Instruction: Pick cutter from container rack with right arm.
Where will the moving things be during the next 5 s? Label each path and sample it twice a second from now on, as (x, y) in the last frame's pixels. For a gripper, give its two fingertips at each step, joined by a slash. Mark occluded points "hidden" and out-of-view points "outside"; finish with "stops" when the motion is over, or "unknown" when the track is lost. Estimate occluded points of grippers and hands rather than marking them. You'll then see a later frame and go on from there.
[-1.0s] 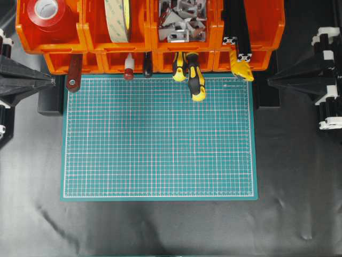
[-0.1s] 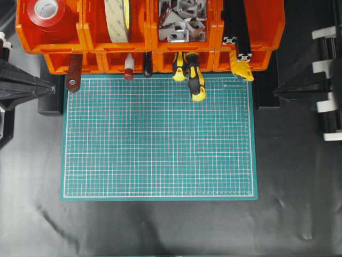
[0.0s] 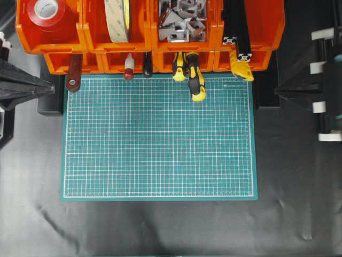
yellow utility cutter: (237, 58) (237, 58) (237, 58) (237, 58) (237, 58) (237, 58) (237, 59) (241, 71) (232, 109) (197, 168) (168, 160)
robot's left gripper: (56, 87)/(56, 91) (55, 87)/(54, 91) (55, 88)/(54, 93) (55, 89)/(55, 94) (51, 91)/(51, 95) (49, 90)/(48, 94) (43, 88)/(42, 92) (43, 88)/(42, 92) (40, 88)/(40, 92) (38, 90)/(38, 95) (36, 90)/(35, 95)
robot's right gripper: (275, 102)/(274, 94) (278, 103)/(279, 96) (263, 120)/(266, 87) (242, 109)/(246, 75) (232, 99)/(238, 67) (231, 96)/(237, 67) (232, 93)/(236, 74) (239, 99)/(243, 82) (239, 149)/(242, 131) (204, 221)/(201, 205) (178, 193)/(171, 182)

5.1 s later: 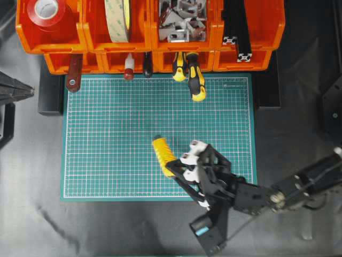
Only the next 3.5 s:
yellow utility cutter: (164, 156) (155, 137) (156, 138) (161, 140) (165, 142) (169, 142) stops
robot's left gripper: (36, 90)/(35, 94) (43, 92)/(42, 97) (43, 92)/(42, 97) (45, 93)/(44, 97) (43, 90)/(42, 94) (35, 84)/(34, 88) (30, 82)/(29, 87) (25, 84)/(25, 88)
robot's right gripper: (175, 191)/(167, 180) (162, 169)/(155, 159) (162, 173)/(155, 162) (167, 176)/(158, 160) (179, 190)/(166, 162) (189, 192)/(178, 162) (204, 188)/(198, 151) (219, 181)/(216, 143)

